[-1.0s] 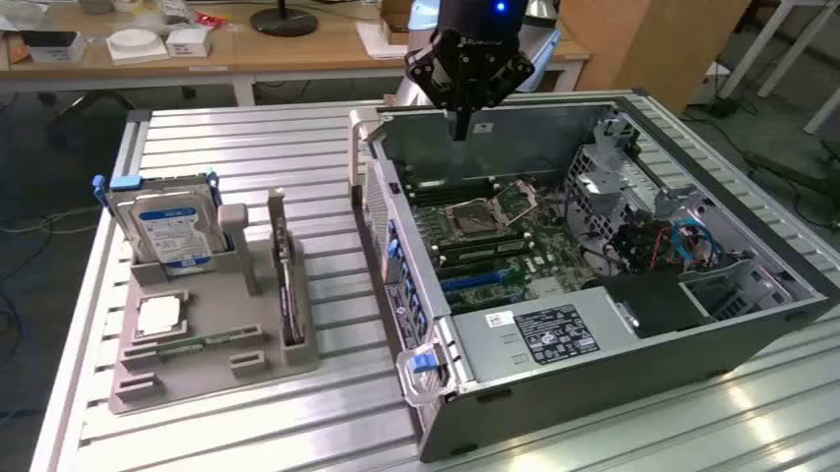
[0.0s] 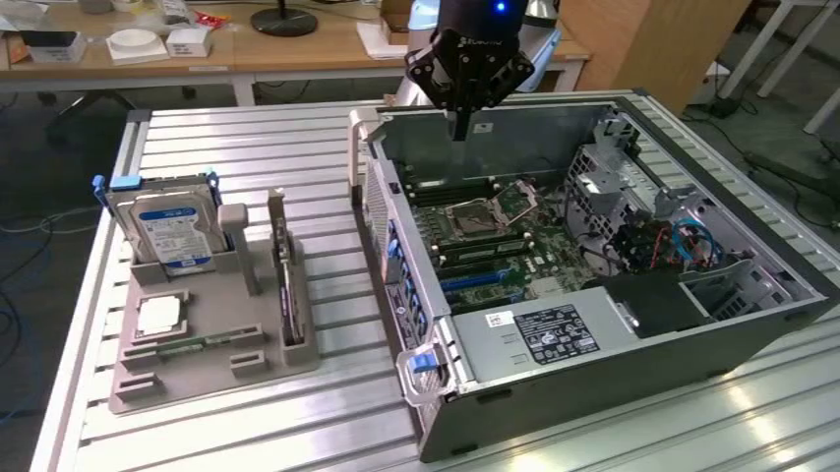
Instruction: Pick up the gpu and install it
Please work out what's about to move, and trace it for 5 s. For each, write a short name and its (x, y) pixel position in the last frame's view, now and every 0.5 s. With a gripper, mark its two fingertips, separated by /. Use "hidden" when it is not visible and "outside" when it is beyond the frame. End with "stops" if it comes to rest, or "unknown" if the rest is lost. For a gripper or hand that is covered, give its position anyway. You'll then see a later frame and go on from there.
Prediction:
gripper: (455, 139)/(455, 139) (452, 139)/(452, 139) (450, 139)/(450, 139) (447, 139)/(447, 139) (444, 140)/(444, 140) (442, 140)/(441, 140) (440, 140)/(440, 140) (438, 140)/(438, 140) (435, 141)/(435, 141) (431, 141)/(431, 141) (428, 141)/(428, 141)

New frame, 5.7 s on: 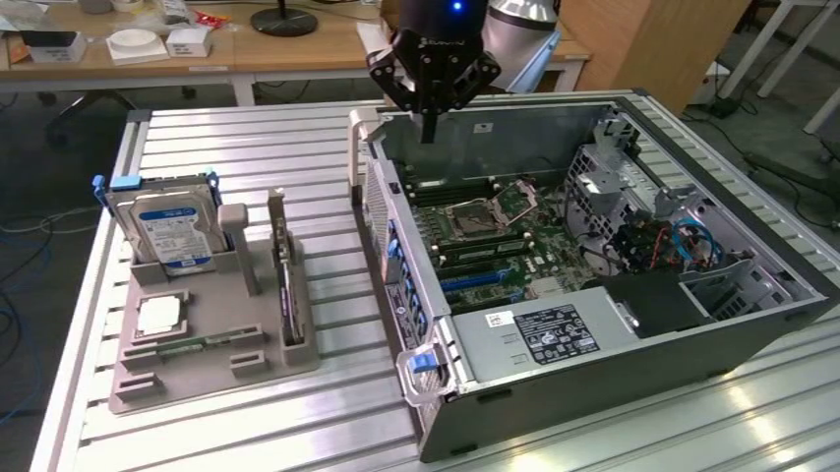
gripper: (424, 142)/(424, 142) (421, 142)/(421, 142) (419, 142)/(418, 142) (414, 143)/(414, 143) (411, 143)/(410, 143) (407, 143)/(407, 143) (401, 144)/(400, 144) (395, 145)/(395, 145) (389, 145)/(389, 145) (383, 146)/(383, 146) (377, 147)/(376, 147)

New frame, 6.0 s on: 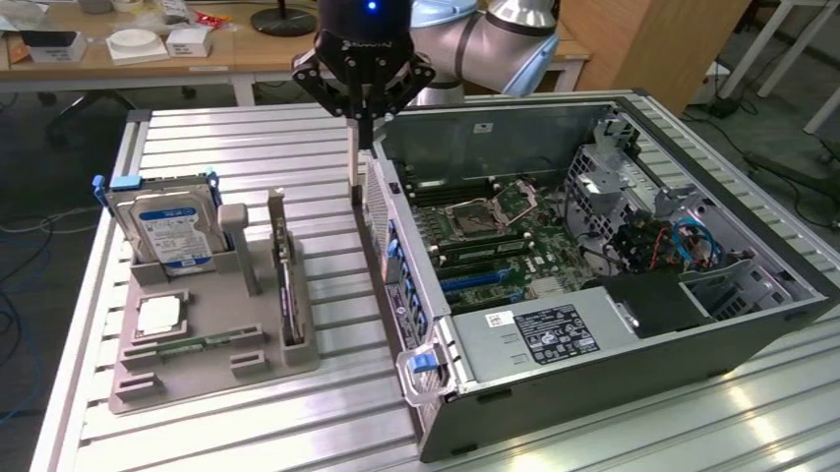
gripper: (364, 148)/(364, 148) (356, 149)/(356, 149) (349, 150)/(349, 150) (342, 151)/(342, 151) (336, 152)/(335, 152) (329, 153)/(329, 153) (322, 154)/(322, 154) (316, 154)/(315, 154) (309, 155)/(309, 155) (302, 156)/(302, 156) (296, 157)/(296, 157)

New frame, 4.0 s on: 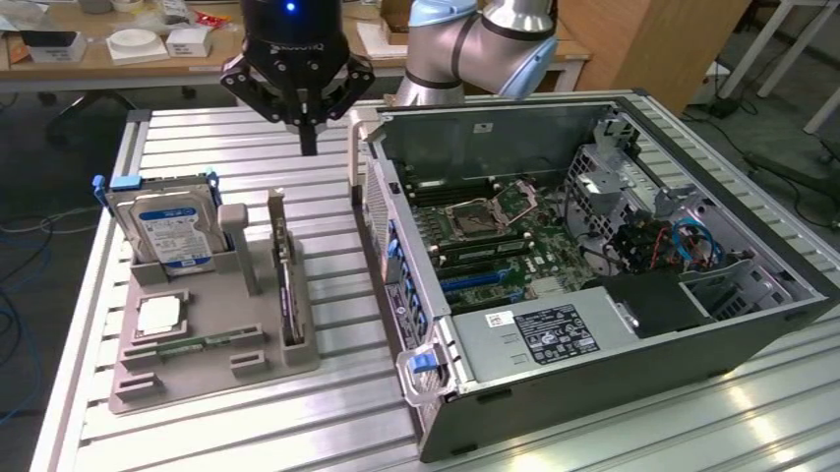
gripper: (309, 155)/(309, 155) (302, 156)/(302, 156) (296, 157)/(296, 157) (289, 158)/(289, 158) (282, 159)/(282, 159) (275, 160)/(275, 160) (270, 160)/(270, 160) (269, 161)/(269, 161) (269, 161)/(269, 161) (269, 161)/(268, 161) (276, 160)/(262, 161)

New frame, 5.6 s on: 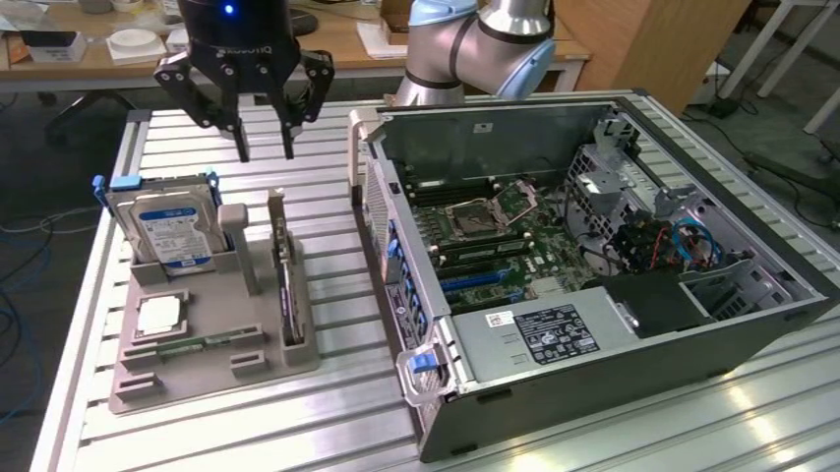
gripper: (285, 159)/(251, 162) (287, 163)/(248, 166) (287, 166)/(248, 170) (288, 170)/(248, 174) (289, 176)/(249, 181) (290, 183)/(250, 187) (291, 189)/(251, 194) (291, 194)/(252, 198) (292, 197)/(253, 202) (292, 201)/(253, 206) (293, 206)/(255, 211)

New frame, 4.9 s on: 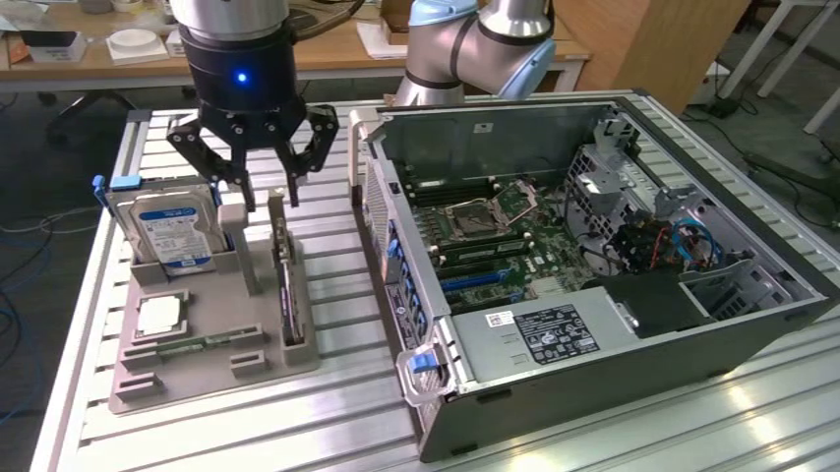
gripper: (293, 205)/(254, 210) (294, 212)/(256, 217) (292, 224)/(254, 228) (293, 230)/(256, 235) (294, 235)/(258, 240) (296, 240)/(259, 245) (297, 245)/(261, 251) (298, 251)/(262, 255) (298, 255)/(263, 259) (299, 259)/(264, 264) (299, 265)/(264, 270)

